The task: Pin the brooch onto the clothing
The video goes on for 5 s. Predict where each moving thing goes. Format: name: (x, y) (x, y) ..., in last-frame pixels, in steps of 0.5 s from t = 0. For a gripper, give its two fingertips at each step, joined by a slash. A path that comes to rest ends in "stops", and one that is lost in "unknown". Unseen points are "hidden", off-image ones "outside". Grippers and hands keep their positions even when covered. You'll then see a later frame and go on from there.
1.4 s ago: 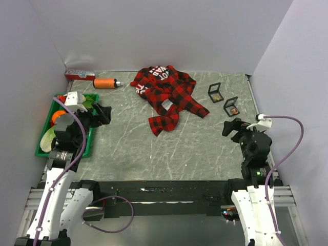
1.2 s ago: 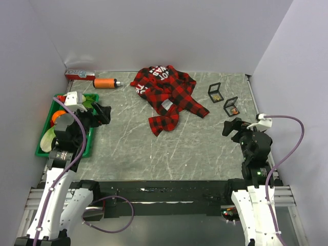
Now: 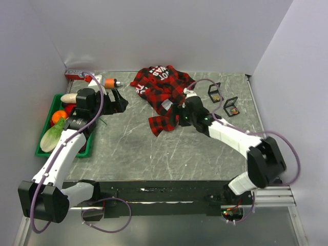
red and black plaid shirt: (167, 94) (167, 94) (166, 95) (167, 95) (170, 97) (173, 111) (171, 115) (167, 118) (162, 120) (160, 122) (160, 122)
robot's left gripper: (111, 103)/(127, 102) (112, 105)/(127, 103) (113, 105)/(128, 104) (112, 105)/(128, 104) (111, 99)/(127, 101) (130, 104)/(142, 111) (141, 110)/(147, 123) (142, 113)/(151, 123) (137, 110)/(137, 110) (100, 101)/(100, 101) (98, 101)/(98, 101)
robot's right gripper: (170, 120)/(184, 120) (166, 120)/(180, 121) (168, 117)/(175, 118) (160, 116)/(160, 116) (157, 75)/(157, 75) (177, 81)/(177, 81) (169, 93)/(169, 93) (153, 101)/(153, 101) (152, 108)/(162, 102) (182, 125)/(196, 124) (188, 140)/(203, 142)

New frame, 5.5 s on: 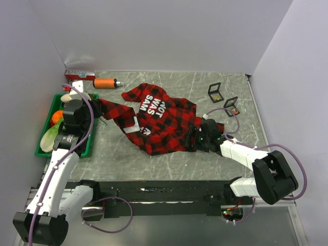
red and black plaid shirt: (160, 122) (155, 113) (151, 104) (143, 105) (134, 107) (132, 112) (140, 123) (145, 130) stops
robot's left gripper: (98, 101)/(98, 101) (98, 101)/(98, 101) (76, 70)/(76, 70) (7, 56)/(7, 56) (11, 61)/(11, 61) outside (85, 57)/(85, 57) (178, 128)/(178, 128) (184, 134)/(196, 144) (148, 117)/(164, 122) (150, 111)/(165, 115)
robot's right gripper: (183, 144)/(196, 148) (186, 146)/(187, 146) (182, 90)/(182, 90) (195, 61)/(195, 61) (182, 57)/(182, 57) (132, 54)/(132, 54) (160, 69)/(160, 69) (174, 86)/(180, 85) (189, 109)/(204, 108) (199, 143)/(214, 145) (190, 147)/(204, 148)

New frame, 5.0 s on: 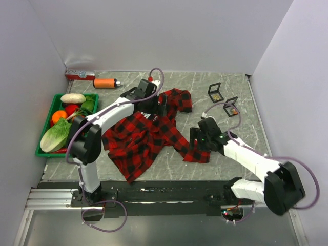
red and black plaid shirt: (146, 132) (146, 132) (140, 128) (139, 127) (140, 127) (142, 128) stops
robot's left gripper: (150, 112)/(165, 115) (159, 116)/(160, 116) (139, 100)/(140, 100) (132, 92)/(132, 92) (155, 106)/(157, 106) (151, 110)/(166, 116) (142, 126)/(156, 136) (140, 130)/(153, 139) (142, 133)/(148, 138) (143, 134)/(145, 136) (142, 131)/(143, 132)
robot's right gripper: (190, 147)/(204, 148) (190, 148)/(197, 148) (193, 132)/(193, 132) (223, 118)/(223, 118) (244, 122)/(249, 126) (231, 122)/(246, 132) (216, 123)/(227, 131) (214, 123)/(222, 131) (214, 118)/(218, 124) (212, 121)/(216, 128) (210, 123)/(211, 124)

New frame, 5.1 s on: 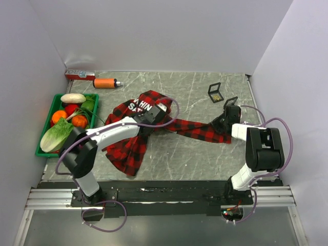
red and black plaid shirt: (142, 128) (147, 110) (156, 106) (159, 113) (155, 122) (137, 133) (136, 138) (136, 138) (136, 138) (136, 138) (132, 136)
robot's left gripper: (141, 127)/(141, 127) (126, 92)/(127, 92) (128, 78)/(129, 79) (179, 108)/(179, 108) (125, 92)/(126, 92) (84, 119)/(101, 113) (126, 120)/(142, 127) (126, 136)/(143, 138) (127, 142)/(142, 138) (137, 139)/(144, 136) (131, 112)/(132, 112)
robot's right gripper: (210, 124)/(210, 124) (227, 85)/(227, 85) (250, 67)/(250, 67) (272, 57)/(272, 57) (200, 49)/(200, 49) (116, 73)/(127, 69) (150, 94)/(164, 91) (178, 123)/(191, 124) (176, 122)/(187, 125) (173, 126)/(182, 130) (175, 115)/(175, 115)

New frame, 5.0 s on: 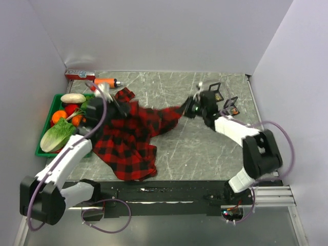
red and black plaid shirt: (131, 135) (141, 124) (150, 112) (151, 109) (147, 85) (152, 96) (156, 116) (157, 118) (157, 119) (154, 124) (151, 128)
robot's left gripper: (130, 106)/(130, 106) (112, 63)/(112, 63) (111, 67)/(111, 68) (118, 60)/(118, 60) (99, 21)/(99, 21) (136, 114)/(136, 114) (144, 153)/(156, 155) (136, 117)/(152, 117) (131, 133)/(146, 131) (139, 149)/(153, 148) (162, 165)/(175, 167)
robot's right gripper: (175, 111)/(175, 111) (194, 65)/(194, 65) (202, 71)/(202, 71) (191, 64)/(191, 64) (178, 22)/(178, 22) (186, 101)/(186, 101) (199, 121)/(207, 122) (200, 122)/(213, 124) (179, 137)/(191, 138) (180, 127)/(192, 130) (171, 111)/(182, 113)

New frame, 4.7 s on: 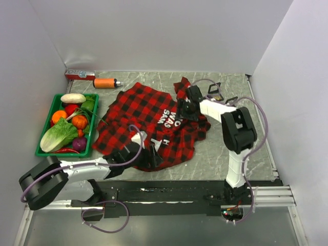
red and black plaid shirt: (151, 127) (152, 128) (152, 129) (153, 131) (154, 137) (156, 140) (157, 140) (160, 138) (164, 136) (169, 138) (172, 138)
robot's left gripper: (149, 160)/(162, 160) (167, 159)/(181, 163) (129, 130)/(145, 128) (127, 141)/(142, 138) (139, 155)/(152, 153) (149, 159)/(162, 159) (127, 135)/(143, 133) (129, 142)/(144, 142) (145, 151)/(158, 150) (165, 165)/(178, 166) (145, 141)/(160, 141)
robot's right gripper: (176, 119)/(187, 121) (170, 108)/(181, 109) (170, 126)/(182, 125) (172, 143)/(184, 144) (175, 133)/(186, 135) (169, 119)/(181, 121) (181, 116)/(194, 118) (186, 129)/(198, 131) (181, 114)/(192, 116) (173, 107)/(185, 109) (180, 102)/(193, 103)

